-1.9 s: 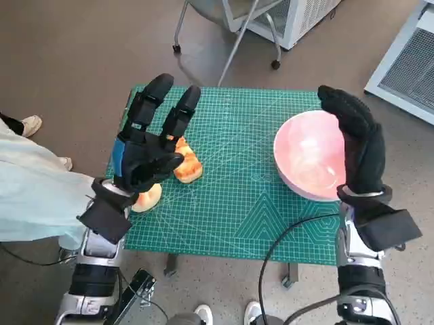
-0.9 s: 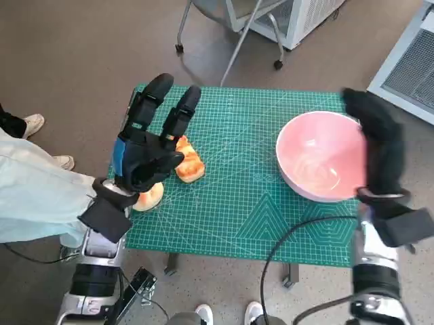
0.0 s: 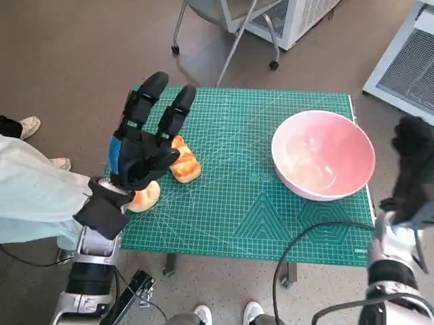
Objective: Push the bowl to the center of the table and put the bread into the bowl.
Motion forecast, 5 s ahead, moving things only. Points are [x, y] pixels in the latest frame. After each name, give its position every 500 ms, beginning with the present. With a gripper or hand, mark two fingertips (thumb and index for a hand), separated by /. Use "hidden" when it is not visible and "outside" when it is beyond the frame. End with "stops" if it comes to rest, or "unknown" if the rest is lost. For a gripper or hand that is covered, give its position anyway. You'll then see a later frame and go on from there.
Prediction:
pink bowl: [323, 156] [316, 155] [294, 154] [275, 154] [260, 152] [249, 151] stops
left gripper: [178, 154]/[191, 87] [176, 153]/[190, 85] [171, 156]/[183, 88] [164, 161]/[175, 91] [157, 163]/[166, 94] [153, 165]/[162, 98] [157, 166]/[178, 110] [160, 166]/[190, 123] [156, 167]/[189, 135] [154, 164]/[186, 137] [156, 167]/[187, 142]
hand on the right: [433, 139]/[406, 118] [414, 128]/[383, 119] [388, 120]/[359, 113] [369, 111]/[341, 105] [357, 101]/[328, 97] [347, 95]/[318, 88] [348, 104]/[312, 80] [350, 114]/[308, 76] [356, 125]/[311, 85] [361, 131]/[318, 92] [363, 134]/[321, 95]

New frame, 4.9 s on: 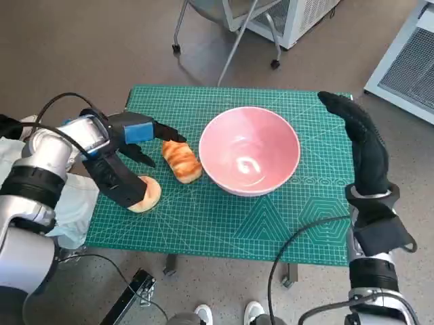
long bread roll: [182, 159] [183, 158] [185, 153] [188, 151] [185, 154] [178, 152] [189, 115] [222, 102] [275, 139] [286, 159] [281, 158]
left gripper: [155, 166]/[186, 141] [161, 171]/[191, 148] [167, 169]/[197, 146] [176, 165]/[202, 144] [175, 164]/[199, 145] [165, 161]/[191, 144] [172, 127]/[198, 101] [199, 113]/[229, 84] [250, 140]/[283, 122] [264, 157]/[294, 145] [259, 158]/[286, 146]
hand on the right: [363, 134]/[321, 95] [364, 136]/[323, 98] [366, 140]/[325, 103] [365, 144]/[329, 110] [370, 148]/[335, 111] [368, 144]/[333, 108] [365, 138]/[328, 101] [362, 133]/[323, 96] [363, 134]/[323, 97] [367, 137]/[327, 100] [370, 139]/[330, 102]

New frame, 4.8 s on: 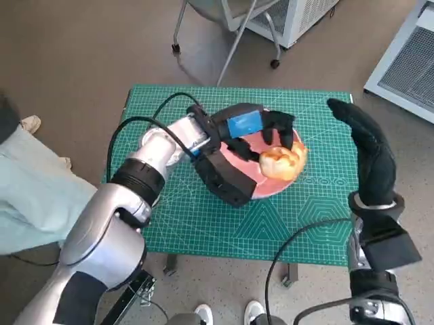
long bread roll: [283, 160] [277, 155] [269, 154] [258, 159] [247, 163] [243, 166] [251, 167] [259, 167] [247, 166] [240, 165] [240, 165]
left gripper: [261, 158]/[289, 148] [257, 156]/[282, 143] [253, 152]/[276, 131] [250, 145]/[274, 111] [247, 138]/[271, 91] [226, 142]/[252, 85] [179, 161]/[208, 100] [132, 179]/[165, 116] [132, 190]/[161, 131] [133, 200]/[159, 147] [133, 204]/[157, 160]
hand on the right: [370, 139]/[330, 102] [370, 139]/[330, 102] [369, 139]/[329, 101] [367, 138]/[326, 101] [365, 137]/[324, 101] [363, 136]/[322, 100] [361, 134]/[318, 98] [359, 132]/[315, 95] [358, 131]/[312, 94] [359, 130]/[311, 93] [364, 130]/[315, 93]

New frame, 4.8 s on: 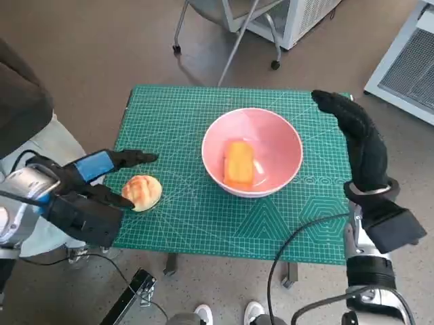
round bread bun: [142, 193] [142, 190] [143, 188] [146, 182] [158, 164] [194, 126] [230, 117] [267, 126] [263, 138] [258, 143] [260, 147]
left gripper: [134, 206]/[157, 158] [133, 202]/[157, 163] [132, 199]/[157, 168] [133, 192]/[159, 168] [141, 173]/[168, 147] [174, 138]/[207, 108] [210, 127]/[246, 100] [247, 133]/[285, 113] [245, 145]/[279, 128] [244, 145]/[279, 121] [245, 144]/[282, 108]
hand on the right: [362, 130]/[314, 93] [366, 130]/[318, 93] [369, 131]/[321, 92] [372, 132]/[324, 92] [373, 133]/[325, 94] [373, 132]/[325, 93] [374, 133]/[326, 94] [375, 135]/[328, 97] [380, 138]/[333, 100] stops

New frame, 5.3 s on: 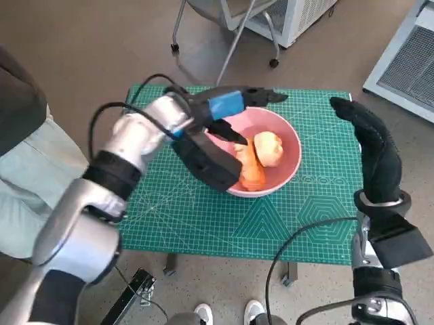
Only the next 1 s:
left gripper: [247, 143]/[286, 97] [227, 141]/[254, 80] [201, 142]/[218, 79]
hand on the right: [378, 139]/[332, 100] [378, 135]/[333, 97] [386, 127]/[334, 85]

